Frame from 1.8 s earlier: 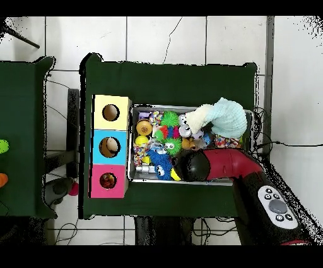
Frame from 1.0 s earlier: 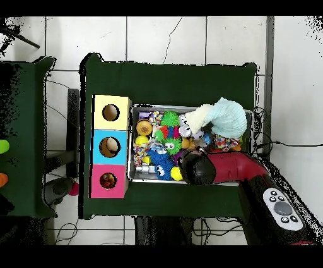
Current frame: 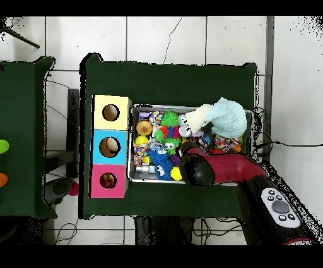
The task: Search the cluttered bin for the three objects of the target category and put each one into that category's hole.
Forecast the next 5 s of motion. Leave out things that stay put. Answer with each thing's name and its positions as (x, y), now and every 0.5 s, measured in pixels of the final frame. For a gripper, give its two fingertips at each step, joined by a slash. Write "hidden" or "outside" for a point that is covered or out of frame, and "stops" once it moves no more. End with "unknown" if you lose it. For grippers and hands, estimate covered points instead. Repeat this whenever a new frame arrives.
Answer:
gripper: (184, 142)/(192, 137) (181, 147)/(190, 142) (180, 149)/(188, 145) (181, 149)/(189, 144) (182, 147)/(190, 142) (184, 146)/(192, 141) (187, 144)/(195, 139) (191, 142)/(199, 137) (191, 146)/(199, 141) (192, 146)/(200, 142) (189, 152)/(198, 149)

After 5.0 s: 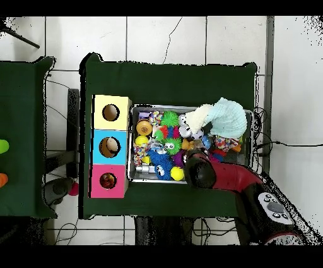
gripper: (189, 152)/(198, 149) (186, 155)/(195, 153) (187, 149)/(196, 146) (184, 148)/(193, 144) (182, 151)/(190, 147) (182, 148)/(190, 144) (184, 148)/(192, 143) (189, 145)/(192, 143) (192, 143)/(192, 143) (196, 148)/(196, 148) (191, 153)/(191, 153)

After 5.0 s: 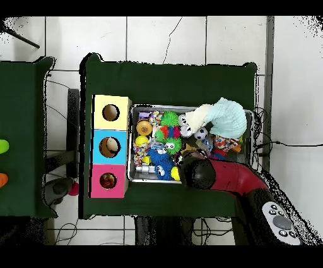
tan toy animal: (191, 150) (171, 147) (149, 157) (131, 166) (126, 168) (125, 169) (124, 171) (118, 173) (114, 175) (113, 178) (110, 182)
gripper: (190, 153)/(190, 153) (171, 149)/(171, 149) (150, 160)/(150, 160) (134, 168)/(134, 168) (126, 171)/(126, 171) (125, 172)/(125, 172) (124, 173)/(124, 173) (117, 177)/(117, 177) (115, 180)/(115, 180) (115, 182)/(115, 182) (111, 186)/(111, 186)

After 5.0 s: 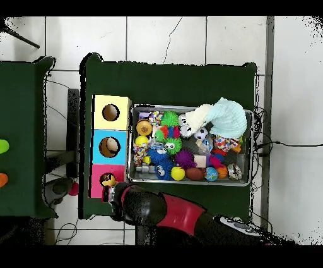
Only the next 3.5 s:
tan toy animal: (110, 182) (105, 183) (103, 181) (103, 181) (107, 182) stops
gripper: (111, 186)/(111, 186) (106, 186)/(106, 186) (105, 185)/(105, 185) (105, 184)/(105, 184) (99, 185)/(110, 184) (99, 185)/(110, 184) (108, 189)/(118, 187) (119, 184)/(129, 181)

